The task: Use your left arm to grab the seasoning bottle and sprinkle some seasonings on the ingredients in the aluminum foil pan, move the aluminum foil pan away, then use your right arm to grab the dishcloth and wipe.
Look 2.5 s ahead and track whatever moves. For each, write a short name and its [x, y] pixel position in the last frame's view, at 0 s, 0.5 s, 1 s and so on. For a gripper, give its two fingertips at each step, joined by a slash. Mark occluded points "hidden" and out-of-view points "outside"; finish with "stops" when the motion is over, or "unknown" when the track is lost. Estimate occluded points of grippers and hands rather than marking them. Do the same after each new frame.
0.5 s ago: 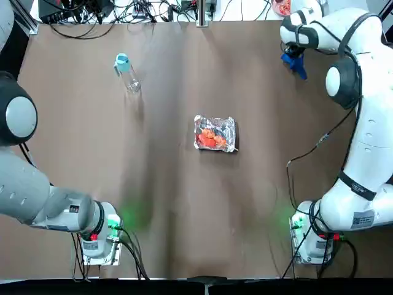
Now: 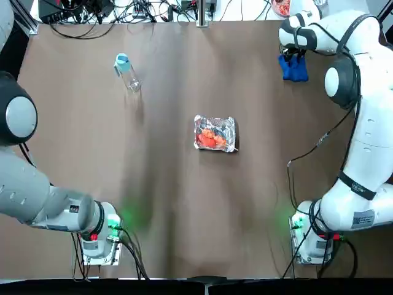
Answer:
right gripper: [287, 63]/[297, 62] [284, 51]/[298, 51] [300, 24]/[317, 25] [306, 21]/[326, 21] [313, 17]/[335, 17] [317, 15]/[341, 14]

